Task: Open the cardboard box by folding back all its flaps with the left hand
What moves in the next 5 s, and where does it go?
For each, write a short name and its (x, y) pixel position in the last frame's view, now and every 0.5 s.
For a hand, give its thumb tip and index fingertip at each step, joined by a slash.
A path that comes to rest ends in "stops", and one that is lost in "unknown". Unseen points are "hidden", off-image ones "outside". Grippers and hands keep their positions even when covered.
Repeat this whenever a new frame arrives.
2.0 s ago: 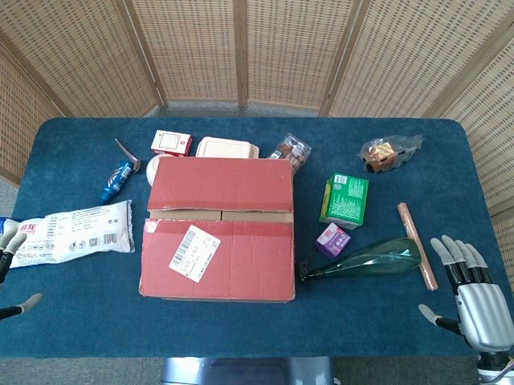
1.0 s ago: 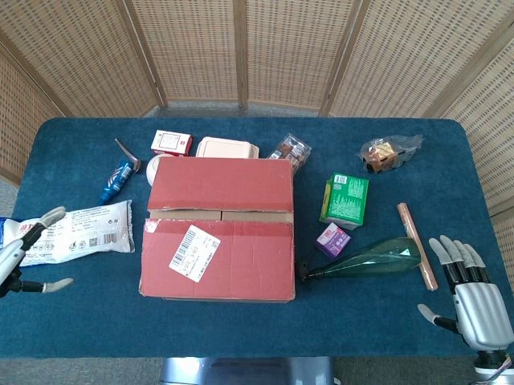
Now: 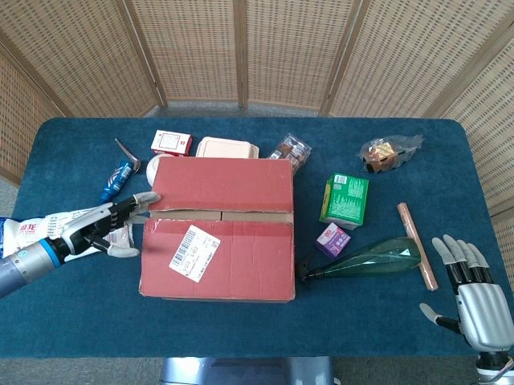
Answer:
red cardboard box: (218, 230) (220, 232) (219, 233) (218, 263) (219, 256) (219, 256) (219, 256) (220, 252) (221, 235) stops
left robot hand: (137, 252)/(158, 197) (143, 269)/(174, 205) (144, 308)/(189, 226) (133, 371)/(195, 282) (145, 312)/(177, 237) (158, 292)/(182, 226) (165, 271)/(185, 206) (169, 236)/(183, 169) (185, 203)/(192, 142) (206, 205)/(218, 145) (220, 232)/(248, 172)
right robot hand: (421, 305)/(434, 239) (420, 306)/(432, 240) (418, 306)/(430, 241) (418, 306)/(430, 240) (417, 306)/(427, 241) (418, 305)/(430, 240) (421, 304)/(433, 239) (421, 303)/(434, 238) (424, 298)/(438, 234) (425, 297)/(441, 232) (427, 298)/(444, 232)

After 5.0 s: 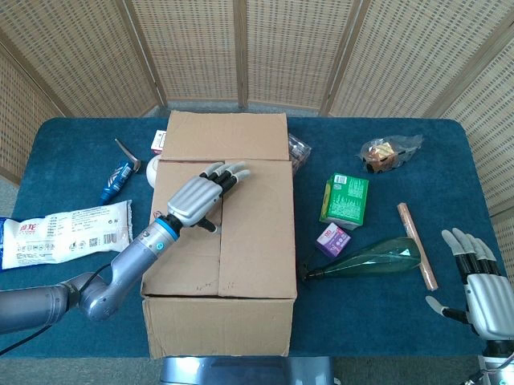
red cardboard box: (222, 236) (230, 237) (232, 237) (237, 235) (235, 236) (243, 234) (251, 234) (247, 237) stops
left robot hand: (220, 232)/(248, 172) (235, 229)/(265, 164) (268, 214)/(297, 145) (306, 213)/(331, 147) (303, 212)/(329, 146) (322, 218)/(352, 152) (322, 225)/(355, 165) (284, 225)/(313, 175) (253, 230)/(271, 204) (241, 236)/(254, 209) (263, 238)/(258, 204)

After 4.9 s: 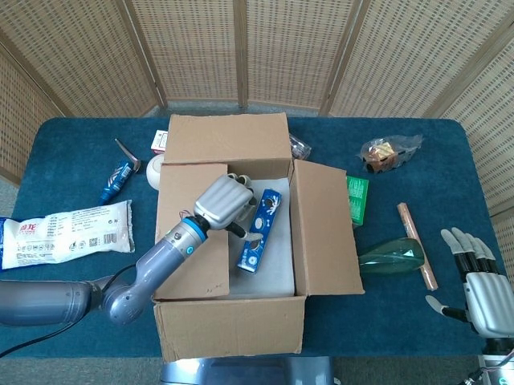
red cardboard box: (247, 237) (247, 237) (247, 237) (247, 237) (246, 237) (243, 237) (237, 240) (234, 239) (222, 237) stops
left robot hand: (261, 237)/(255, 204) (273, 243)/(270, 205) (267, 249)/(271, 205) (263, 249)/(264, 202) (253, 250)/(255, 202) (243, 251)/(246, 202) (232, 249)/(234, 197) (203, 237)/(197, 183) (159, 236)/(149, 180) (124, 245)/(112, 194) (81, 253)/(84, 193)

